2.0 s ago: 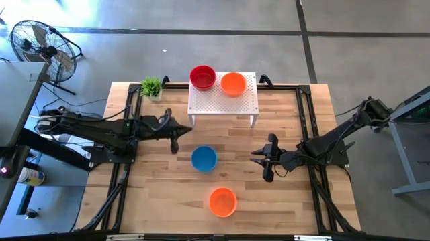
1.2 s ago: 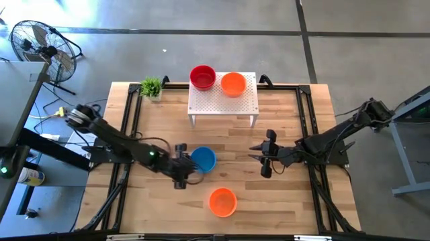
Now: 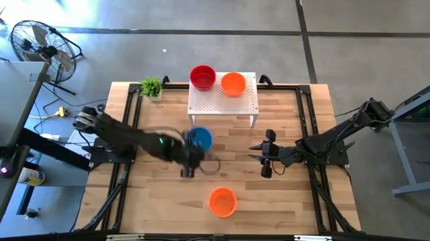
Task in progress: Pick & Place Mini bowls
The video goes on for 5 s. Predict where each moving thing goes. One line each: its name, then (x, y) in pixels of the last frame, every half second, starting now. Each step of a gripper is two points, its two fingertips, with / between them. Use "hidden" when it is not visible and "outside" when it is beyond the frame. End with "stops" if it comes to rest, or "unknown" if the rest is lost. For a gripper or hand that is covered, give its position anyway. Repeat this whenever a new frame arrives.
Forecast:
blue mini bowl: (199, 140) (201, 120) (202, 100) stops
orange mini bowl: (222, 202) (222, 202) (222, 202) (222, 202) (222, 202) (222, 202) (222, 202) (222, 202) (223, 199) (225, 191) (231, 176)
robot's left gripper: (200, 154)/(200, 154) (204, 111)/(204, 112) (206, 110)/(206, 111) (207, 108)/(207, 110) (209, 105)/(210, 111) (213, 110)/(214, 116) (200, 134)/(200, 135) (193, 141)/(193, 141) (192, 141)/(192, 141) (191, 133)/(191, 133) (190, 130)/(190, 130)
robot's right gripper: (248, 155)/(249, 150) (248, 155)/(248, 150) (248, 157)/(248, 151) (248, 157)/(248, 151) (248, 157)/(248, 152) (250, 159)/(251, 154) (251, 167)/(251, 162) (238, 190)/(237, 186) (227, 195)/(227, 188) (226, 187)/(226, 187) (243, 152)/(243, 152)

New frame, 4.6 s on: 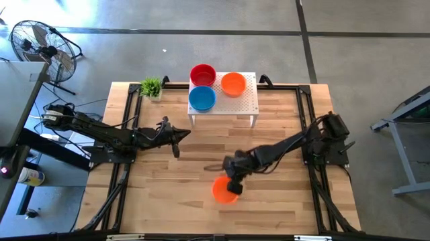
orange mini bowl: (226, 189) (232, 173) (238, 156) (239, 153) (236, 153) (234, 114) (233, 89) (233, 84) (231, 88) stops
robot's left gripper: (191, 131)/(191, 132) (190, 128)/(190, 128) (189, 125)/(189, 126) (189, 125)/(189, 125) (190, 127)/(190, 127) (189, 124)/(189, 124) (184, 120)/(184, 120) (181, 115)/(181, 115) stops
robot's right gripper: (228, 179)/(228, 179) (246, 149)/(246, 149) (244, 147)/(247, 142) (244, 168)/(243, 162) (239, 166)/(239, 165) (233, 142)/(233, 142) (233, 84)/(233, 84) (230, 89)/(230, 89) (227, 98)/(227, 98) (227, 103)/(227, 97) (228, 98)/(229, 92)

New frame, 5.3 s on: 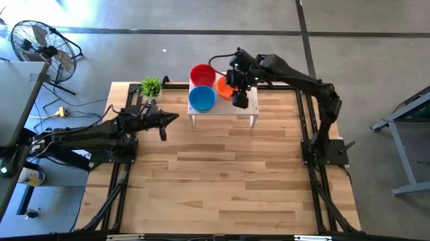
robot's left gripper: (179, 115)/(179, 115) (176, 118)/(176, 118) (170, 119)/(170, 119) (168, 119)/(168, 119) (168, 119)/(168, 119) (169, 122)/(169, 122) stops
robot's right gripper: (230, 97)/(231, 89) (233, 106)/(233, 105) (257, 119)/(257, 119) (270, 119)/(270, 119) (274, 117)/(274, 117) (274, 113)/(274, 113) stops

